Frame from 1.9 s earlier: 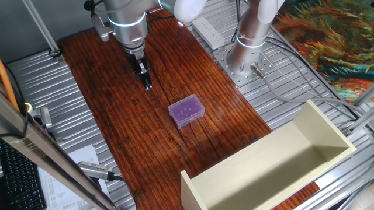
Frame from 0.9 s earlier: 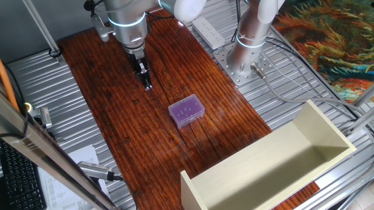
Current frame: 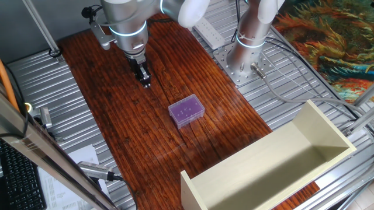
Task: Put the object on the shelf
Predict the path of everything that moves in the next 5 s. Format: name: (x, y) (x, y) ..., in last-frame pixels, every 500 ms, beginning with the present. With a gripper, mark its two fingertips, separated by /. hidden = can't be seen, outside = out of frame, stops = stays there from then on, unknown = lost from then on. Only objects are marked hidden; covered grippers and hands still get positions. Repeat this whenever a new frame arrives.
gripper: (145, 86)/(138, 75) (143, 82)/(141, 79) (142, 81)/(142, 81) (142, 81)/(142, 81) (142, 81)/(142, 81) (143, 82)/(143, 82) (145, 87)/(145, 87) (146, 87)/(146, 87) (150, 89)/(150, 89) (162, 99)/(160, 95) (164, 100)/(161, 96)

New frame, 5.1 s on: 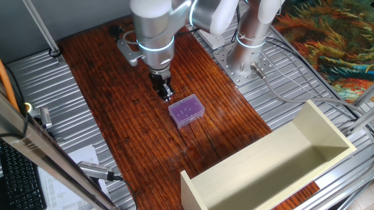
gripper: (164, 100)/(161, 96) (170, 102)/(165, 97) (176, 104)/(168, 95) (178, 106)/(166, 88) (184, 113)/(172, 94) (186, 115)/(173, 96) (186, 117)/(174, 99) (186, 117)/(173, 99) (188, 116)/(175, 99) (188, 117)/(176, 99) (190, 119)/(177, 101)

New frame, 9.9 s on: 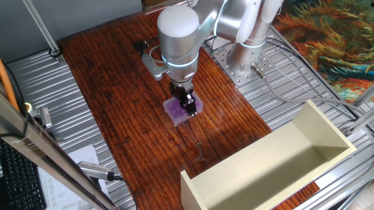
purple pipette tip box: (183, 109) (182, 110) (181, 111) (181, 113) (181, 112) (188, 110) (191, 111) (192, 114) (195, 112) (203, 113) (210, 119)
gripper: (189, 114)/(176, 97) (187, 116)/(174, 99) (187, 118)/(174, 100) (187, 118)/(173, 101) (189, 116)/(173, 100) (196, 114)/(179, 97) (200, 118)/(183, 100) (201, 118)/(183, 100) (202, 116)/(183, 100) (211, 117)/(192, 98) (220, 126)/(202, 105)

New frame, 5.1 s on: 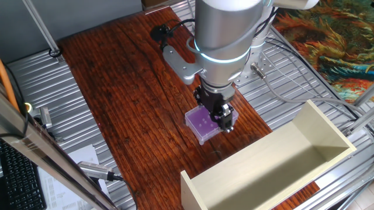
purple pipette tip box: (212, 121) (212, 121) (215, 125) (221, 133) (225, 138) (229, 143) (234, 148) (239, 154) (242, 157) (243, 159) (244, 161)
gripper: (220, 127)/(202, 105) (221, 127)/(201, 106) (224, 133)/(205, 112) (229, 140)/(211, 118) (235, 146)/(216, 123) (239, 152)/(220, 128) (242, 157)/(224, 132) (248, 163)/(229, 138) (251, 167)/(232, 141) (252, 168)/(233, 142) (254, 170)/(235, 144)

